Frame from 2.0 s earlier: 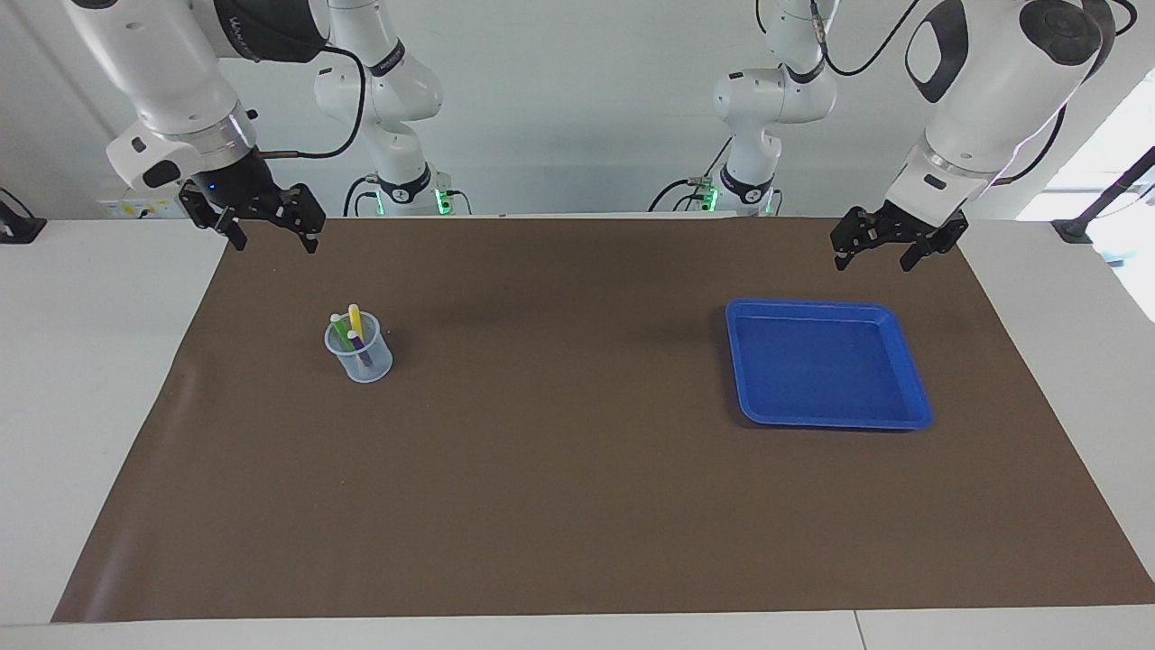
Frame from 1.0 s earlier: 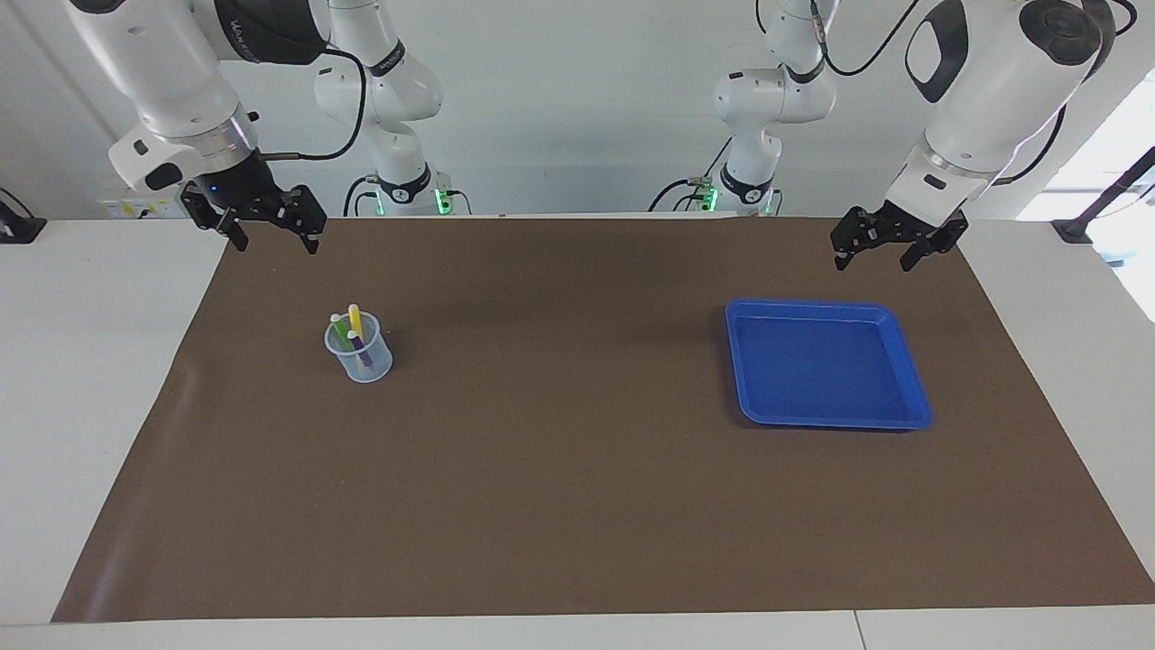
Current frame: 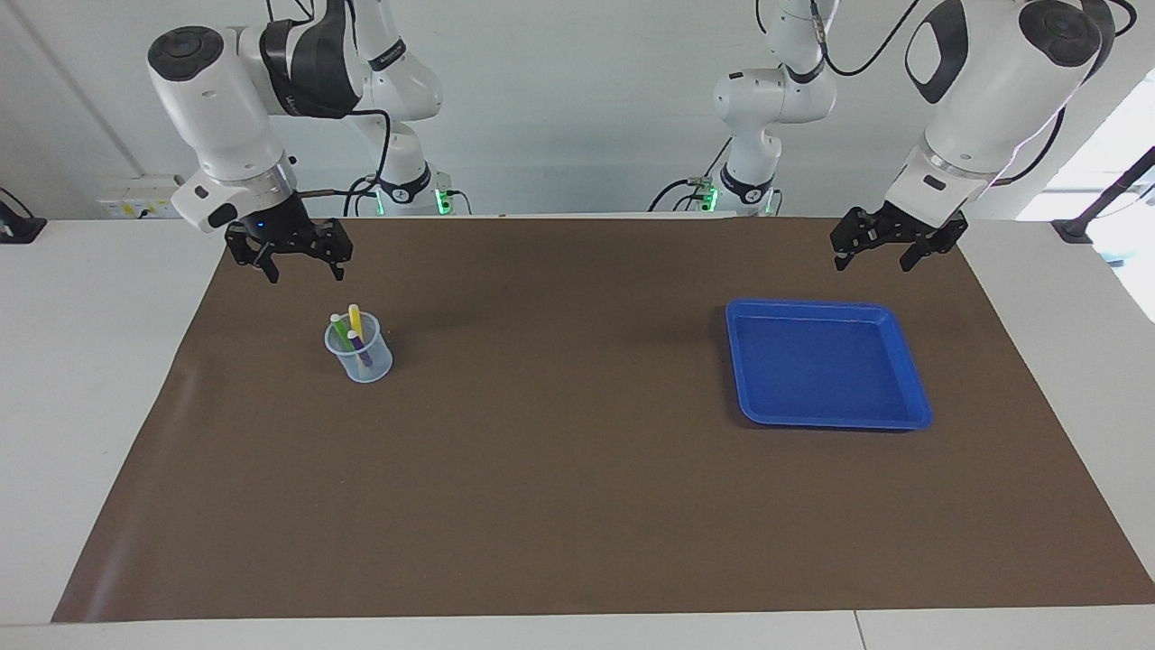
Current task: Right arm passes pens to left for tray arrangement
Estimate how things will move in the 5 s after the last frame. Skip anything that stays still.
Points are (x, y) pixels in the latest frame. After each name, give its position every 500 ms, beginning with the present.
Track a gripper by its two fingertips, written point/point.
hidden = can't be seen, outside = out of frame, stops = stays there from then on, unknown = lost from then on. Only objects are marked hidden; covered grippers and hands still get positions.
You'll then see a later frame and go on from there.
green pen: (350, 343) (350, 343) (350, 343) (350, 343) (350, 343) (348, 342) (342, 331) (337, 300) (386, 283) (483, 258) (562, 242)
robot's left gripper: (843, 266)/(904, 266) (842, 265)/(903, 265) (837, 263)/(896, 263) (836, 261)/(896, 261) (835, 261)/(894, 261) (834, 261)/(893, 261) (835, 261)/(894, 261) (837, 257)/(884, 260) (823, 261)/(852, 259) (809, 264)/(825, 259) (780, 264)/(785, 256)
robot's right gripper: (282, 282)/(342, 279) (300, 304)/(357, 294) (310, 324)/(364, 310) (315, 327)/(363, 314) (315, 327)/(359, 314) (334, 325)/(344, 322) (328, 314)/(338, 311) (307, 273)/(318, 270) (333, 259)/(344, 255) (464, 243)/(473, 240) (564, 215)/(572, 213)

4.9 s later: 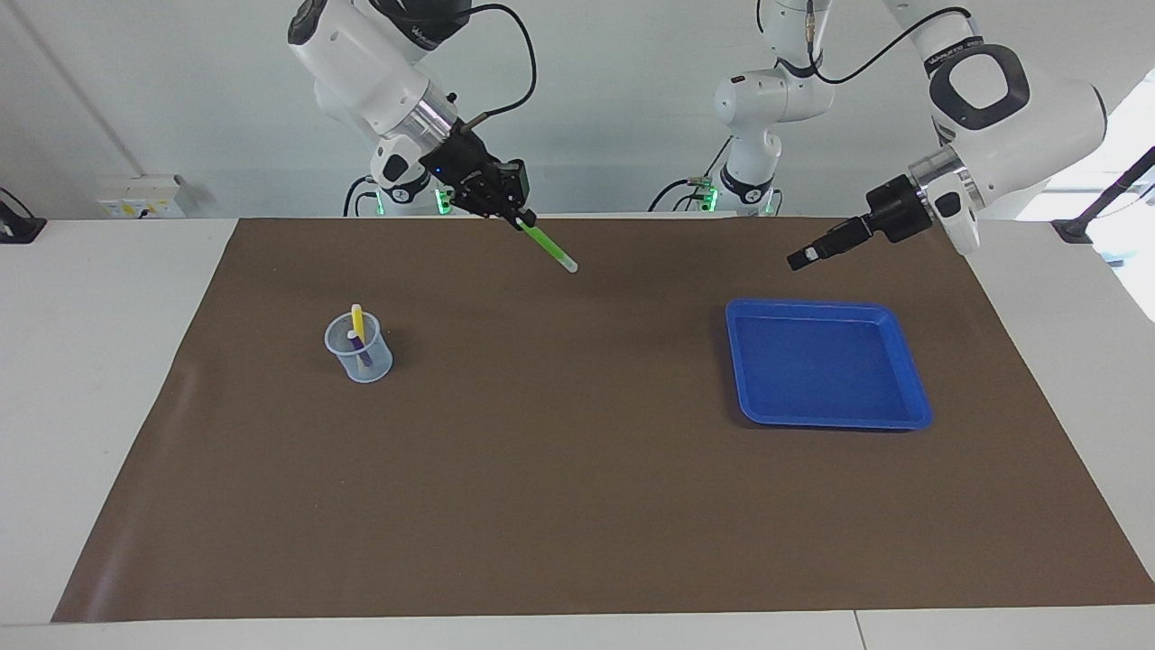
green pen: (547, 244) (631, 234) (680, 231) (699, 232) (712, 234) (715, 242) (716, 242) (716, 242) (718, 242) (719, 241) (725, 248)
robot's left gripper: (784, 265)/(790, 258) (763, 253)/(758, 244) (756, 262)/(741, 246) (746, 262)/(731, 243) (746, 263)/(730, 244) (737, 261)/(722, 241) (727, 263)/(716, 247) (724, 255)/(719, 249) (725, 254)/(722, 250) (727, 255)/(723, 250) (740, 266)/(737, 262)
robot's right gripper: (550, 219)/(558, 217) (606, 206)/(612, 206) (663, 204)/(669, 206) (684, 209)/(690, 211) (686, 210)/(691, 212) (690, 220)/(695, 222) (691, 219)/(696, 221) (691, 219)/(697, 221) (693, 218)/(698, 220) (677, 221)/(699, 228) (622, 244)/(657, 252)

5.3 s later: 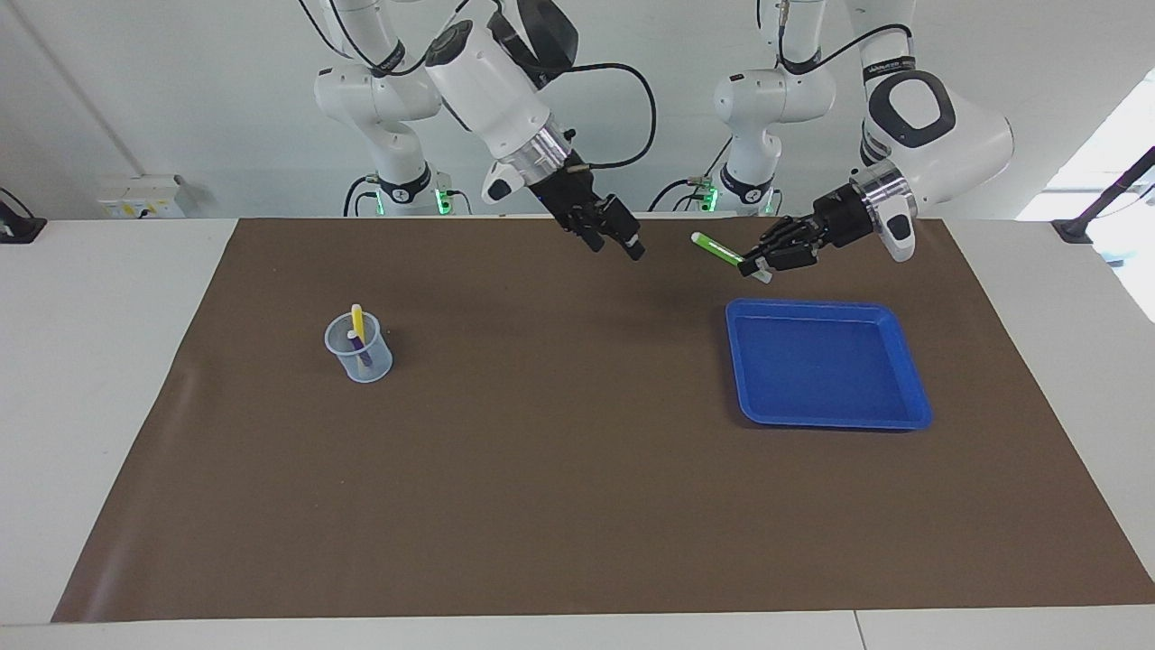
green pen: (731, 256) (771, 309) (796, 349) (796, 356) (791, 357) stops
purple pen: (361, 354) (361, 354) (361, 354) (361, 354) (361, 354) (361, 354) (356, 343) (386, 311) (430, 271) (533, 246) (617, 225)
robot's left gripper: (752, 285)/(751, 280) (778, 328)/(782, 325) (803, 361)/(811, 359) (796, 382)/(806, 382) (791, 375)/(801, 374) (787, 376)/(796, 376) (773, 376)/(812, 374) (770, 372)/(817, 369) (791, 327)/(835, 321) (772, 282)/(793, 268) (757, 264)/(754, 244)
robot's right gripper: (567, 257)/(607, 263) (439, 298)/(490, 301) (331, 320)/(386, 319) (324, 329)/(376, 326) (332, 341)/(378, 337) (349, 344)/(359, 343) (340, 334)/(350, 334) (322, 278)/(333, 278) (382, 258)/(391, 256) (510, 229)/(517, 229) (584, 210)/(589, 210)

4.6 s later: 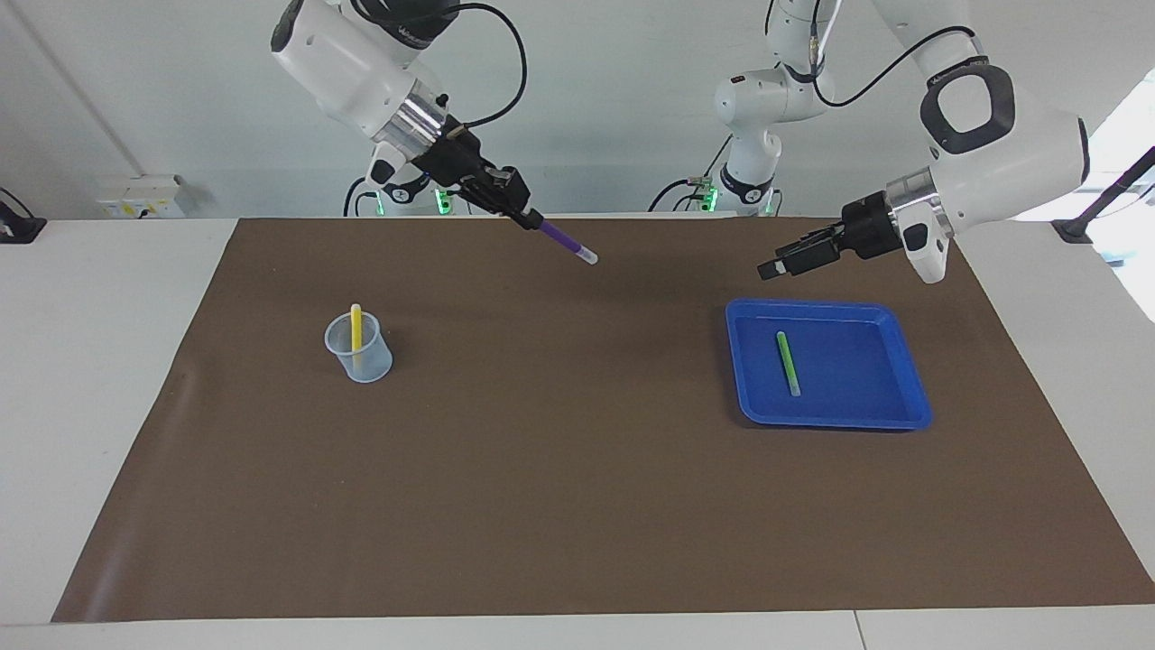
purple pen: (565, 240) (635, 220) (664, 221) (693, 222) (710, 223) (711, 224) (711, 224) (710, 224) (712, 224) (741, 242) (799, 283)
robot's left gripper: (763, 273)/(777, 257) (758, 262)/(749, 241) (732, 246)/(716, 225) (719, 243)/(706, 224) (718, 244)/(706, 227) (716, 243)/(708, 230) (712, 240)/(709, 235) (713, 240)/(710, 235) (724, 243)/(720, 238) (748, 259)/(746, 255) (801, 295)/(804, 292)
robot's right gripper: (537, 224)/(543, 223) (600, 206)/(605, 207) (662, 204)/(666, 207) (678, 208)/(682, 211) (678, 209)/(683, 211) (677, 210)/(681, 213) (677, 209)/(682, 211) (663, 213)/(677, 219) (552, 238)/(591, 250) (437, 272)/(488, 276) (326, 299)/(384, 296)

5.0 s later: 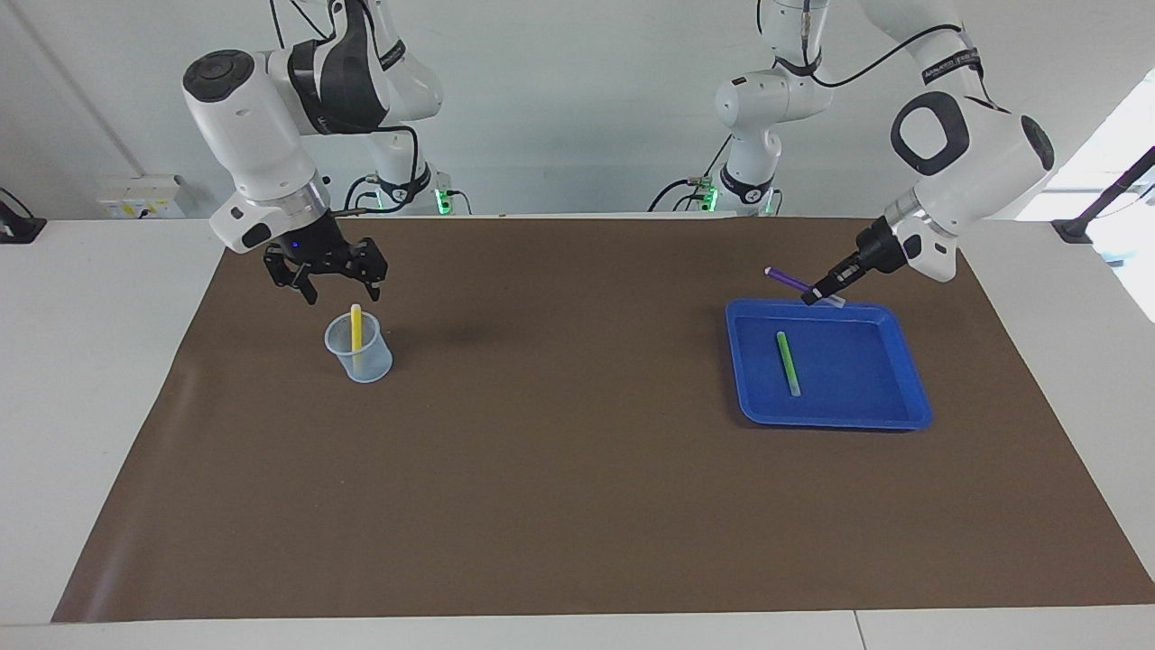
purple pen: (805, 287) (819, 318) (830, 342) (824, 345) (829, 345) (833, 347) stops
yellow pen: (357, 338) (357, 338) (357, 338) (357, 338) (357, 339) (357, 339) (356, 338) (353, 332) (374, 284) (486, 261) (584, 238)
robot's left gripper: (806, 300)/(810, 297) (842, 340)/(850, 338) (823, 356)/(832, 355) (821, 359)/(830, 357) (824, 359)/(838, 357) (816, 361)/(848, 355) (815, 360)/(849, 355) (834, 335)/(873, 329) (825, 294)/(866, 285) (805, 270)/(816, 253) (767, 256)/(761, 235)
robot's right gripper: (320, 300)/(378, 297) (322, 321)/(374, 319) (336, 327)/(373, 326) (342, 330)/(370, 329) (346, 330)/(366, 330) (347, 333)/(367, 333) (354, 335)/(363, 335) (333, 303)/(343, 303) (365, 265)/(375, 263) (472, 253)/(480, 247) (566, 226)/(573, 219)

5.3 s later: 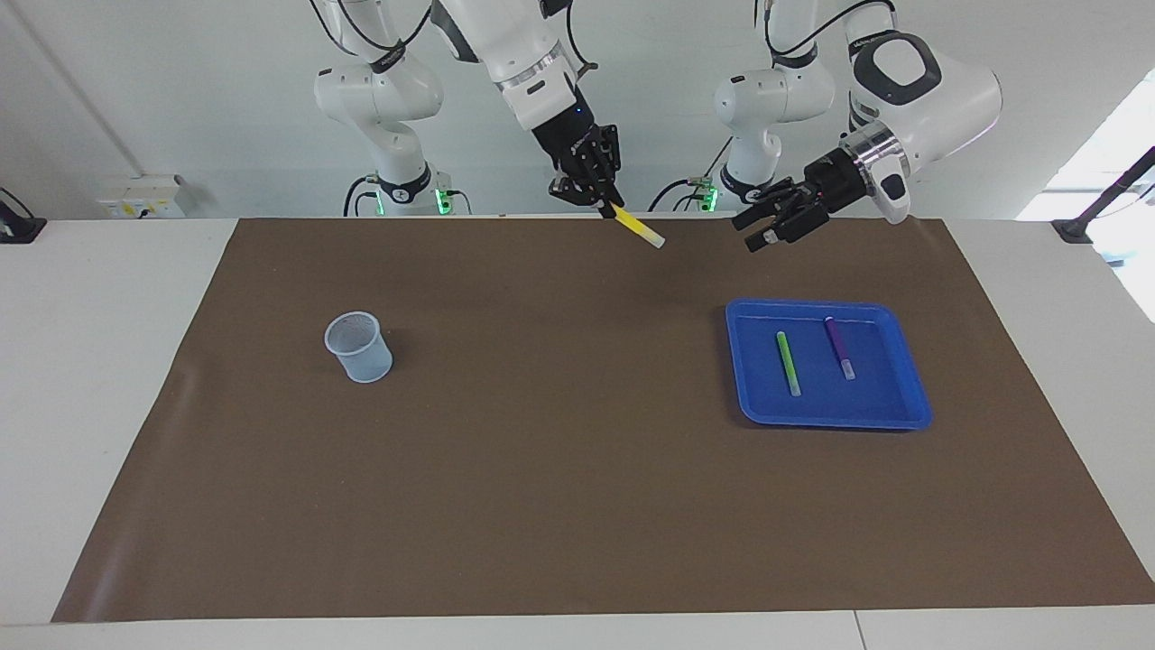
yellow pen: (633, 222) (674, 222) (690, 211) (693, 209) (692, 209) (691, 209) (700, 212) (732, 235) (780, 281) (832, 334) (819, 344)
robot's left gripper: (750, 246)/(736, 227) (742, 235)/(722, 221) (709, 222)/(694, 212) (702, 223)/(692, 216) (695, 225)/(691, 222) (695, 225)/(692, 223) (719, 232)/(714, 230) (758, 272)/(756, 269) (802, 313)/(806, 310) (833, 352)/(841, 350) (817, 365)/(826, 363)
robot's right gripper: (613, 216)/(618, 208) (654, 218)/(658, 210) (674, 206)/(677, 198) (673, 206)/(677, 198) (674, 206)/(678, 198) (674, 207)/(678, 197) (635, 225)/(656, 185) (509, 255)/(550, 211) (378, 287)/(434, 250) (302, 288)/(371, 277) (266, 261)/(332, 263)

